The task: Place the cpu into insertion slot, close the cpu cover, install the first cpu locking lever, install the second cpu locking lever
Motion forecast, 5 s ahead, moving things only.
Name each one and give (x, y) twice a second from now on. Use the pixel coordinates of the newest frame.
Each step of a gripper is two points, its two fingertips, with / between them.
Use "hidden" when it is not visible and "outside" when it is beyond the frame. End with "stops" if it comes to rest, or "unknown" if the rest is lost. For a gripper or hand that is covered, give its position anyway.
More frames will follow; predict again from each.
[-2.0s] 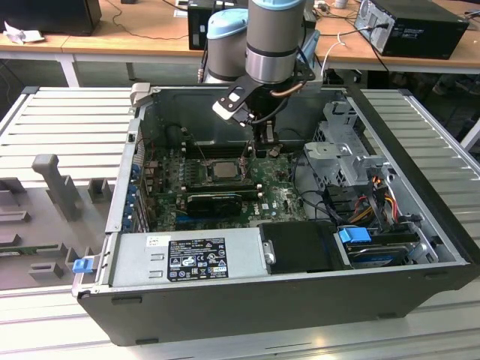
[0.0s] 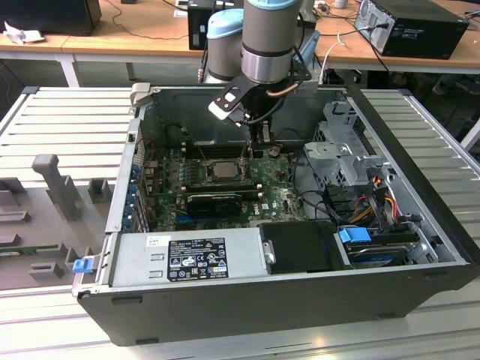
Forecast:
metal CPU socket cover: (245, 160) (243, 159) (237, 163) (226, 169) stops
gripper: (257, 157)/(257, 157) (256, 157)/(256, 157) (253, 158)/(253, 157) (249, 158)/(249, 157) (247, 161)/(247, 161) (237, 163)/(237, 163) (230, 163)/(230, 163) stops

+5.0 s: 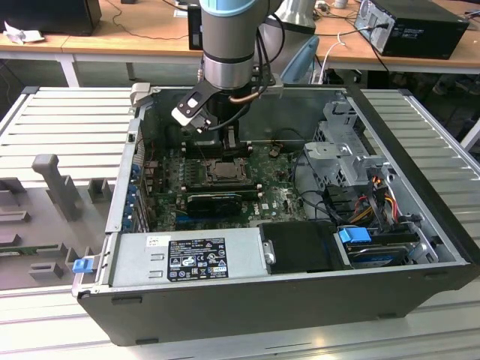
gripper: (228, 162)/(228, 161) (228, 161)/(228, 160) (228, 160)/(228, 160) (228, 160)/(228, 159) (228, 158)/(228, 158) (228, 157)/(228, 157) (228, 155)/(228, 155) (228, 151)/(228, 151) (228, 149)/(228, 149) (228, 147)/(228, 147) (229, 144)/(229, 143)

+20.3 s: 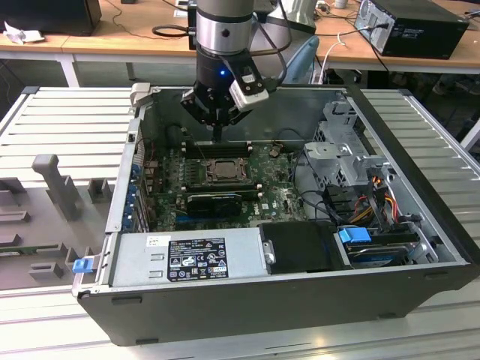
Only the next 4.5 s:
gripper: (217, 141)/(217, 141) (217, 142)/(216, 142) (215, 142)/(215, 142) (201, 143)/(201, 143) (199, 145)/(198, 145) (196, 148)/(196, 148) (189, 148)/(189, 148) (187, 148)/(186, 148) (183, 149)/(183, 149) (183, 150)/(183, 150)

